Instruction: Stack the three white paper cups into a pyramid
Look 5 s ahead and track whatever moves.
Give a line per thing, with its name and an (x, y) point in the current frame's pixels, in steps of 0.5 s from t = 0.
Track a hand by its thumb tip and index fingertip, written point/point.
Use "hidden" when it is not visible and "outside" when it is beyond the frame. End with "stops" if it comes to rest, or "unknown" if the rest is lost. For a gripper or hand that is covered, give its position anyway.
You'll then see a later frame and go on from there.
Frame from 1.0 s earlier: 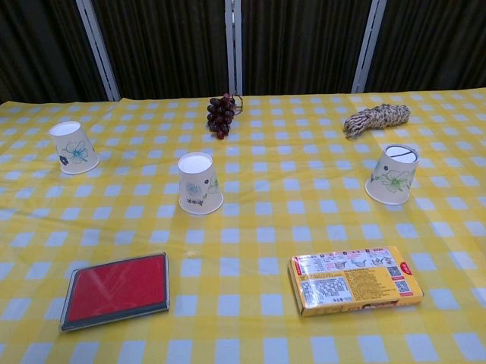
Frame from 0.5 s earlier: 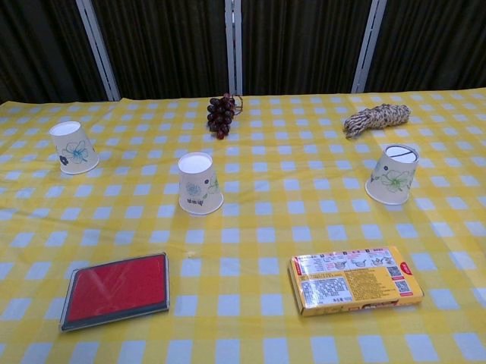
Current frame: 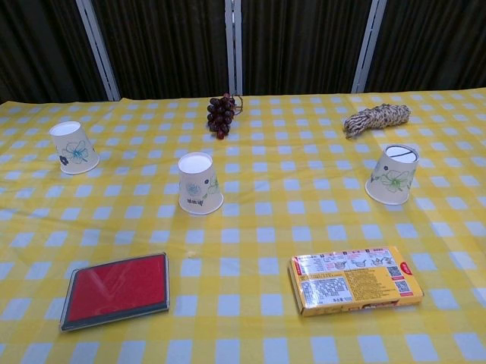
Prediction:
white paper cup with blue flower: (74, 148) (74, 148) (74, 148) (74, 148) (74, 148) (80, 138) (121, 145) (168, 185) (175, 184) stops
white paper cup with flowers and text: (199, 184) (199, 184) (199, 184) (199, 184) (199, 184) (199, 184) (199, 184) (213, 184) (220, 182) stops
left robot hand: outside outside (27, 138)/(47, 109) (49, 143)/(66, 120) (60, 142)/(76, 122) (66, 132)/(84, 113) (103, 138)/(128, 118) (153, 179)/(178, 159) (163, 186)/(196, 149) (118, 166)/(153, 108) outside

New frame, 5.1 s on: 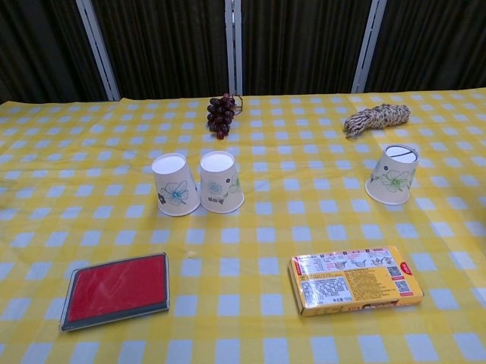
white paper cup with green flower: (393, 175) (393, 175) (393, 175) (392, 174) (380, 167) (321, 140) (229, 122) (190, 133) (192, 139) (188, 141) (188, 141)
right robot hand: outside (453, 169)/(421, 115) (434, 172)/(406, 128) (417, 175)/(400, 144) (397, 163)/(386, 136) (339, 136)/(327, 105) (244, 118)/(233, 84) (203, 129)/(195, 96) (208, 135)/(196, 98) (247, 130)/(226, 70) (399, 119)/(382, 45)

